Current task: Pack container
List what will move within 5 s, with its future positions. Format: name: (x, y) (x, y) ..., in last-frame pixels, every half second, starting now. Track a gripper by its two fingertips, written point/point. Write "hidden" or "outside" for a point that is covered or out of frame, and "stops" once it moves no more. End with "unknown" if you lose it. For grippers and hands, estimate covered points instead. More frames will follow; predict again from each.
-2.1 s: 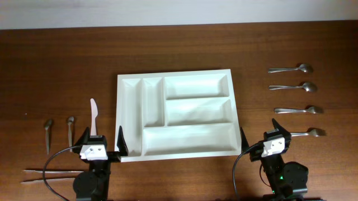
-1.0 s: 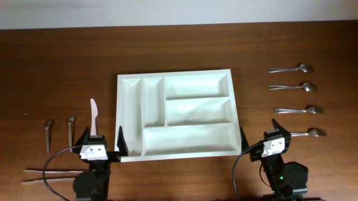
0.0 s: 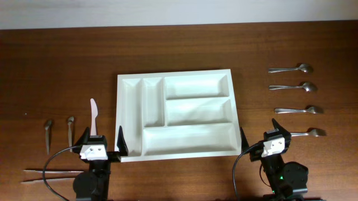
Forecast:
robot's right gripper: (242, 128)/(271, 120) (242, 128)/(271, 120) (248, 120)/(279, 114) (268, 109)/(304, 108) (317, 83)/(344, 108) (335, 105)/(344, 134) (317, 115)/(324, 140) (298, 122)/(306, 146) stops

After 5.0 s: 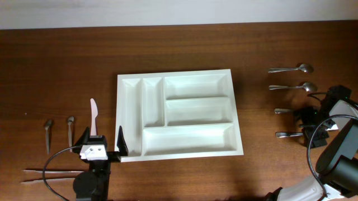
metal fork: (301, 133) (301, 134) (303, 132) (287, 114) (237, 84) (216, 104) (201, 112) stops
robot's right gripper: (296, 122)/(306, 145) (299, 129)/(303, 137) (300, 136)/(301, 136) (307, 103)/(307, 104) (235, 84)/(235, 84) (214, 104)/(215, 105) (198, 105)/(205, 121) (222, 72)/(233, 96) (300, 95)/(311, 119) (305, 104)/(315, 127) (299, 97)/(311, 119)

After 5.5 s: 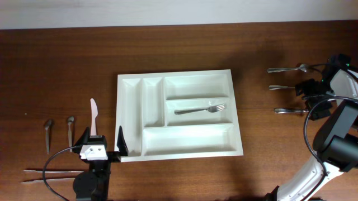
metal fork: (201, 110) (201, 110) (201, 110) (201, 110) (201, 110) (201, 110) (201, 110) (201, 110) (201, 110) (199, 118) (199, 120)
metal fork: (299, 111) (299, 111) (299, 111) (300, 111) (300, 112) (300, 113) (286, 96) (268, 75) (222, 88) (205, 107) (203, 112)
robot's right gripper: (298, 96)/(310, 118) (295, 99)/(306, 120) (297, 100)/(309, 122) (297, 101)/(309, 123) (298, 105)/(307, 120) (302, 113)/(303, 114) (302, 103)/(302, 103) (263, 76)/(264, 76) (218, 88)/(218, 88) (212, 103)/(213, 106) (227, 71)/(241, 92)

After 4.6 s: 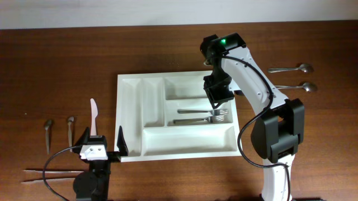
large metal spoon: (294, 87) (294, 87) (294, 87) (294, 87) (294, 87) (294, 87) (295, 90) (290, 86) (293, 66) (244, 61) (205, 84)
robot's right gripper: (211, 103)/(214, 107) (244, 63)/(257, 85) (286, 78)/(303, 97) (291, 76)/(306, 96) (294, 79)/(305, 100) (298, 84)/(308, 104) (300, 90)/(304, 98) (293, 89)/(293, 89) (299, 65)/(299, 65) (241, 58)/(241, 58) (203, 74)/(203, 75)

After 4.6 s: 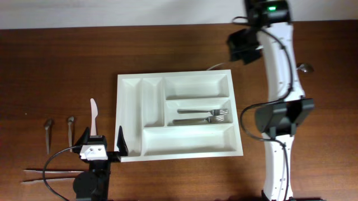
large metal spoon: (231, 61) (198, 89) (200, 92) stops
robot's right gripper: (230, 60)/(230, 61) (203, 78)/(203, 78) (214, 54)/(224, 76) (294, 38)/(302, 62) (303, 53)/(314, 76) (294, 62)/(305, 83) (296, 57)/(306, 79) (296, 62)/(306, 83) (297, 68)/(307, 88) (296, 74)/(307, 93) (276, 65)/(284, 85)

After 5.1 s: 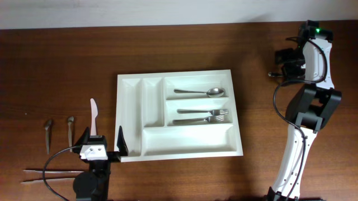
large metal spoon: (291, 76) (291, 76) (292, 77) (292, 80) (293, 83) (281, 67) (244, 56) (210, 66) (196, 77) (197, 85) (197, 90)
robot's right gripper: (277, 64)/(283, 85) (290, 68)/(294, 89) (294, 72)/(300, 92) (297, 79)/(299, 86) (298, 83)/(298, 83) (298, 72)/(298, 72) (242, 52)/(242, 53) (198, 64)/(198, 64) (198, 78)/(199, 78) (201, 81)/(203, 84) (220, 57)/(226, 65)

